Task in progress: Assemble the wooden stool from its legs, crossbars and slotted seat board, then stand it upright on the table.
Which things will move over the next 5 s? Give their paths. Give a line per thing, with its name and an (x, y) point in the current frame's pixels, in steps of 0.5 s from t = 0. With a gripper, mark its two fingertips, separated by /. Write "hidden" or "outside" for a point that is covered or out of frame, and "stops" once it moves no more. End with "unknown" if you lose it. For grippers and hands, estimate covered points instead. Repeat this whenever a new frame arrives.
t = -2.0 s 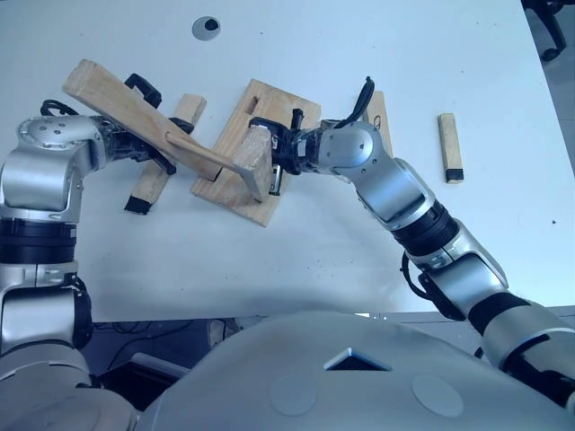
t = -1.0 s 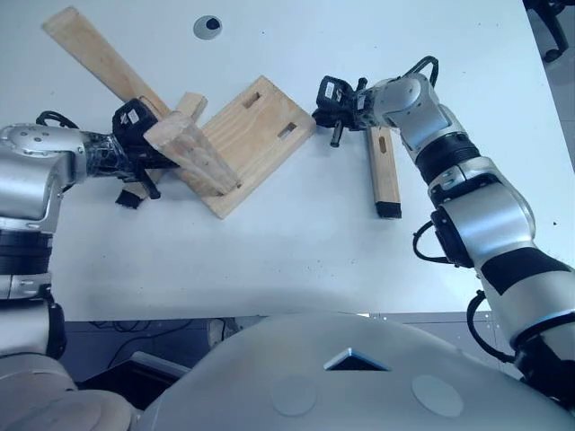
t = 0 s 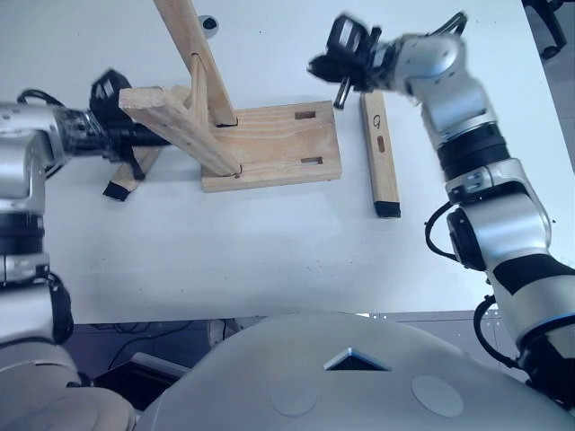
slotted wooden stool seat with two legs: (239, 126) (241, 126) (247, 119) (257, 110) (265, 104) stops
wooden leg with black tip: (151, 143) (154, 142) (162, 136) (159, 138) (156, 141) stops
left gripper: (185, 138)/(183, 135) (228, 210)/(227, 206) (235, 180)/(233, 177) (222, 132)/(220, 128) (164, 107)/(157, 105) (80, 104)/(68, 103) (61, 83)/(50, 83) outside outside outside outside
right gripper: (308, 69)/(309, 65) (321, 98)/(322, 93) (320, 129)/(321, 125) (323, 115)/(325, 109) (367, 106)/(380, 95) (432, 135)/(458, 120) (425, 158)/(451, 146) (371, 79)/(403, 73) (316, 0)/(355, 0) (289, 0)/(329, 0) (267, 3)/(312, 0)

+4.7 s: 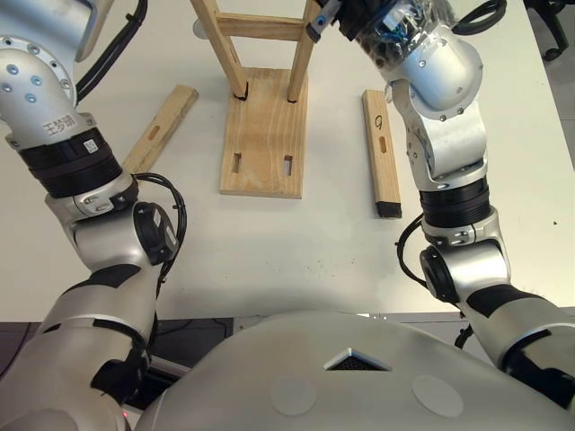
short wooden crossbar with black tip: hidden hidden (93, 84) (110, 109) (111, 103) (121, 107) (123, 115) (128, 109) (127, 115) (125, 115) hidden
left gripper: outside outside (71, 38)/(54, 38) (90, 67)/(75, 69) (93, 66)/(79, 68) (112, 74)/(98, 73) (111, 89)/(97, 89) (164, 126)/(146, 129) (157, 166)/(133, 157) (155, 178)/(129, 169) outside
right gripper: (279, 0)/(319, 0) (259, 6)/(308, 0) outside outside outside outside outside outside outside (422, 0)/(449, 0) outside

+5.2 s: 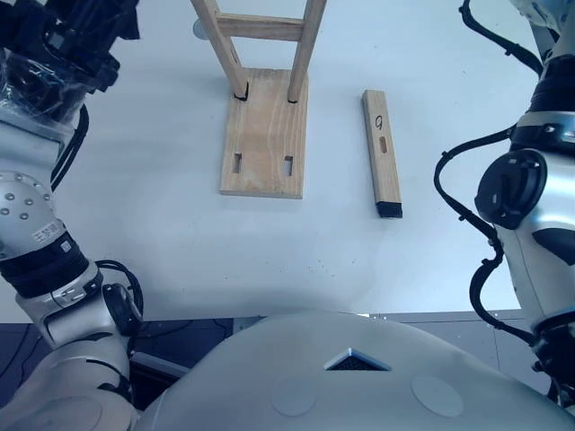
wooden leg with black tip: hidden (261, 2) (276, 6) (292, 11) (308, 40) (319, 80) (323, 89) (324, 91) (314, 112) (307, 119) (306, 117)
short wooden crossbar with black tip: hidden hidden hidden hidden (246, 53) (250, 72) (254, 90) (255, 96) (248, 123) (241, 134) (241, 133)
left gripper: outside (274, 9)/(243, 0) (264, 51)/(238, 34) (253, 93)/(234, 67) (229, 127)/(212, 100) (221, 140)/(201, 120) (231, 143)/(211, 125) (233, 145)/(213, 128) (230, 150)/(208, 134) (221, 159)/(199, 145) (196, 177)/(171, 169)
right gripper: outside outside outside outside (314, 0)/(334, 0) (315, 25)/(327, 9) (314, 45)/(320, 18) (311, 54)/(317, 25) (293, 105)/(296, 66) (298, 147)/(303, 101) (361, 167)/(383, 142)

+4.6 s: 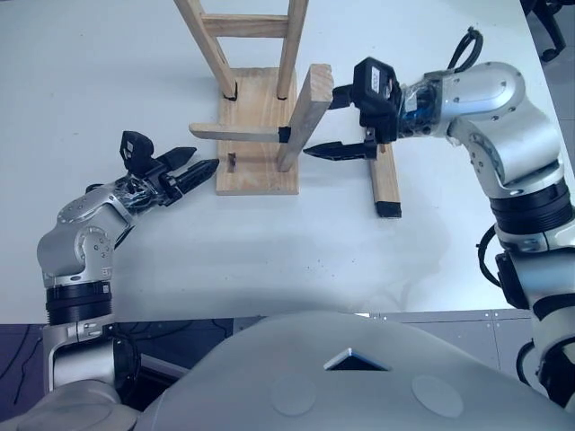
slotted wooden stool seat with two legs: (255, 102) (255, 104) (255, 103) (255, 103) (255, 102) (254, 102) (254, 102) (254, 102) (254, 102) (266, 97) (280, 90)
wooden leg with black tip: (306, 117) (306, 117) (307, 117) (307, 117) (307, 117) (306, 117) (305, 117) (305, 117) (305, 117) (305, 106) (304, 92)
short wooden crossbar with black tip: (240, 133) (241, 133) (241, 133) (241, 133) (240, 133) (239, 133) (239, 133) (239, 133) (239, 133) (241, 115) (244, 92)
wooden leg marked 9: (379, 154) (379, 154) (414, 86) (449, 18) (405, 5) (340, 7) hidden (106, 43) (129, 75) (149, 92) (167, 104)
left gripper: (219, 161)/(197, 148) (190, 181)/(164, 174) outside outside outside outside outside outside (90, 18)/(79, 27) (115, 55)/(98, 47) (146, 101)/(121, 72)
right gripper: (303, 151)/(310, 104) (376, 171)/(401, 151) (401, 97)/(425, 82) (426, 22)/(449, 14) (382, 5)/(403, 0) (321, 3)/(339, 0) (283, 42)/(295, 0) (294, 99)/(293, 49) (297, 106)/(293, 71) (290, 88)/(291, 53) (281, 66)/(288, 28)

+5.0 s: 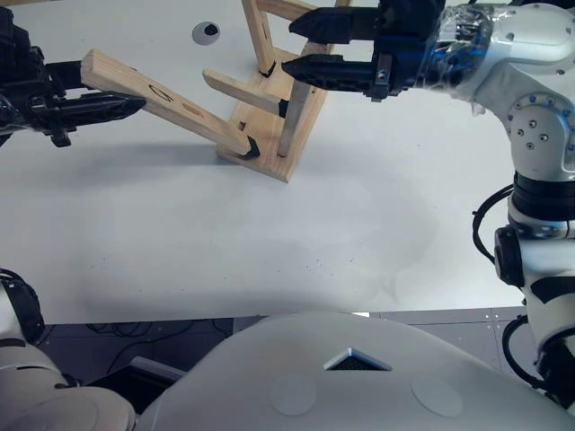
slotted wooden stool seat with two legs: (280, 90) (282, 89) (282, 88) (281, 88) (274, 90) (268, 90) (265, 90) (259, 93) (257, 102) (259, 107) (262, 111)
wooden leg with black tip: (304, 92) (307, 88) (308, 87) (308, 87) (313, 85) (312, 85) (309, 86) (301, 89) (300, 101) (305, 114) (309, 127)
short wooden crossbar with black tip: (244, 92) (249, 88) (248, 87) (247, 87) (249, 94) (247, 98) (245, 99) (236, 101) (238, 118) (242, 129) (246, 140)
wooden leg marked 9: (167, 104) (167, 104) (169, 100) (160, 94) (157, 85) (162, 74) (162, 72) (164, 74) (170, 93) (173, 106) (175, 118)
left gripper: (146, 101)/(121, 72) (144, 102)/(119, 74) (145, 100)/(121, 74) (135, 92)/(109, 63) (134, 80)/(107, 45) (141, 69)/(115, 27) (140, 67)/(117, 23) (144, 70)/(124, 23) (154, 94)/(135, 36) (155, 111)/(137, 50) (156, 127)/(139, 64)
right gripper: (281, 66)/(288, 28) (284, 37)/(305, 3) (292, 55)/(320, 15) (294, 87)/(314, 59) (304, 91)/(318, 63) (305, 94)/(317, 62) (303, 97)/(315, 64) (295, 100)/(305, 66) (294, 111)/(305, 78) (291, 139)/(298, 103) (288, 167)/(291, 127)

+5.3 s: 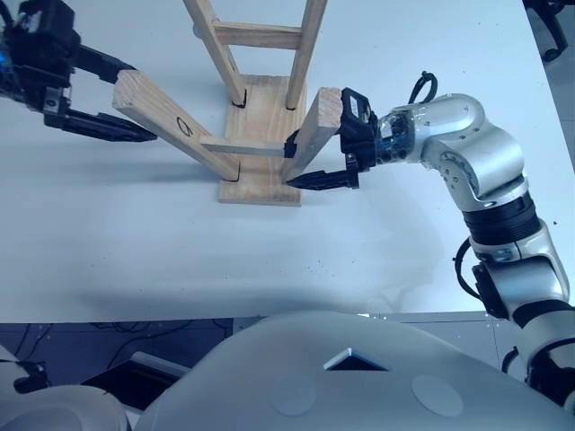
slotted wooden stool seat with two legs: (263, 113) (264, 114) (260, 119) (255, 125) (260, 135) (266, 146) (273, 157) (257, 154) (250, 149) (249, 140) (247, 125)
wooden leg with black tip: (312, 135) (313, 135) (318, 109) (322, 82) (321, 74) (318, 71) (315, 67) (306, 124) (299, 126) (300, 121) (302, 114)
short wooden crossbar with black tip: (248, 147) (249, 147) (266, 105) (283, 62) (297, 65) (309, 80) (322, 94) hidden hidden hidden hidden
wooden leg marked 9: (177, 126) (178, 127) (166, 92) (153, 56) (163, 55) (179, 63) (194, 70) (222, 124) (217, 126) (211, 124) (201, 120)
left gripper: (157, 137)/(140, 73) (194, 186)/(188, 170) (193, 177)/(187, 163) (192, 169)/(187, 157) (200, 171)/(191, 159) (210, 177)/(197, 163) (220, 182)/(203, 167) (201, 114)/(191, 119) (146, 131)/(133, 119) (134, 154)/(117, 132) (160, 155)/(142, 137)
right gripper: (286, 183)/(287, 142) (314, 130)/(322, 95) (318, 143)/(323, 117) (321, 156)/(324, 138) (323, 167)/(326, 150) (325, 176)/(328, 160) (327, 186)/(331, 169) (330, 153)/(336, 149) (337, 168)/(343, 151) (339, 171)/(344, 148) (336, 148)/(341, 133)

